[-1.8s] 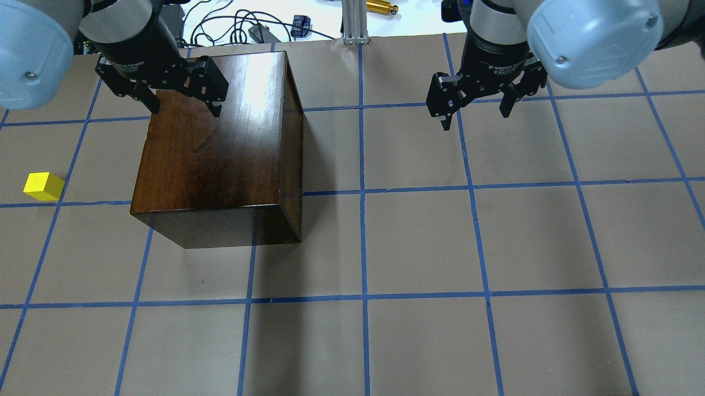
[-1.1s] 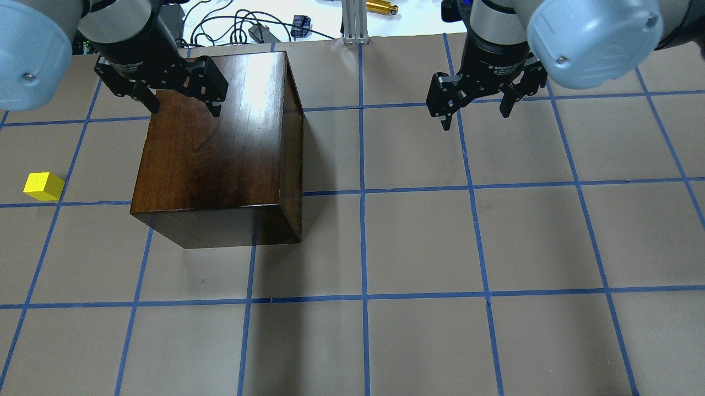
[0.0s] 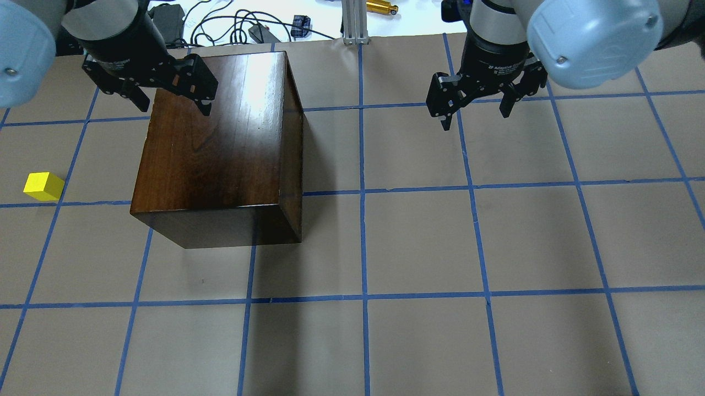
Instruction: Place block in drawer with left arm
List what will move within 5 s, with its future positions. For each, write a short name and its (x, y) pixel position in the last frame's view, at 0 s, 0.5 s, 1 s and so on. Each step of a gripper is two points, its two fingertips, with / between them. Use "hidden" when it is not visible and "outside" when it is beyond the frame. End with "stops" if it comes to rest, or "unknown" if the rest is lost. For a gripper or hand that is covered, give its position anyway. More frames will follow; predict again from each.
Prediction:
wooden drawer: hidden hidden hidden hidden hidden hidden hidden hidden (183, 150) (167, 151) (149, 153)
robot's left gripper: (146, 106)/(203, 109) (94, 103)/(149, 106) (45, 113)/(95, 117) (48, 127)/(93, 128) (73, 142)/(112, 138) (102, 153)/(136, 146) (120, 159)/(152, 149) (127, 163)/(158, 152) (117, 168)/(147, 156) (93, 175)/(122, 163) (77, 179)/(105, 167)

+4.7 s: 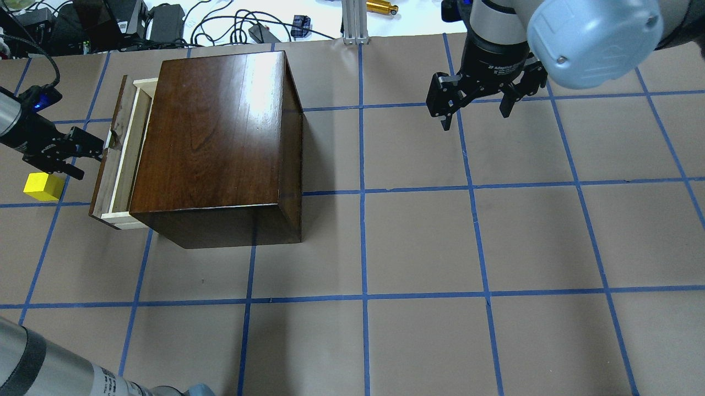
wooden drawer: (156, 152) (143, 153) (131, 155) stops
robot's left gripper: (86, 176)/(114, 164) (68, 182)/(97, 169) (54, 187)/(82, 174) (44, 184)/(73, 171) (10, 172)/(44, 159) outside/(5, 160) outside/(27, 153) (75, 135)/(132, 123) (146, 120)/(202, 112) (141, 116)/(198, 111) (68, 114)/(125, 118)

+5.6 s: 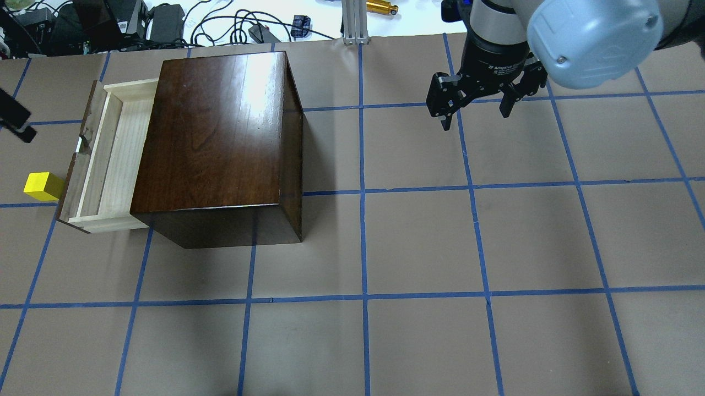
yellow block: (44, 186) (44, 186) (44, 186) (44, 186) (44, 186) (44, 186) (44, 186) (33, 178) (30, 164) (45, 147) (60, 130)
robot's left gripper: outside outside outside (5, 157)/outside (32, 161)/(20, 195) (47, 168)/(35, 201) (51, 175)/(41, 200) (43, 174)/(36, 193) (14, 161)/(6, 182) (0, 146)/outside (63, 124)/(56, 147)

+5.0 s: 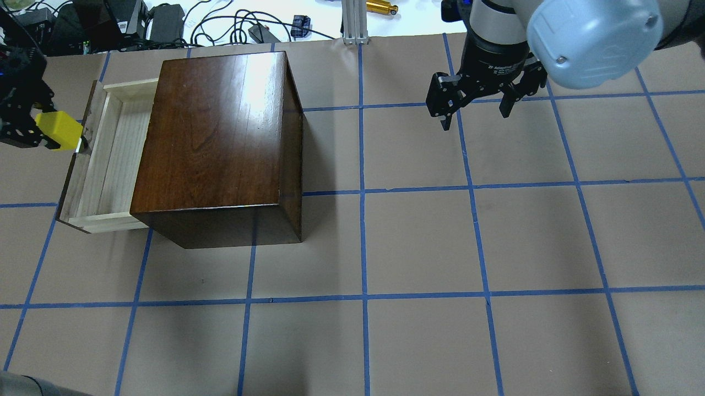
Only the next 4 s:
yellow block: (60, 130) (106, 145) (118, 153) stops
robot's left gripper: (63, 124)/(56, 147) (112, 137)/(108, 158) (123, 147)/(119, 168) (103, 128)/(97, 166) (64, 128)/(71, 167) (88, 131)/(121, 158) (144, 133)/(193, 145) (169, 134)/(224, 133) (170, 134)/(225, 131)

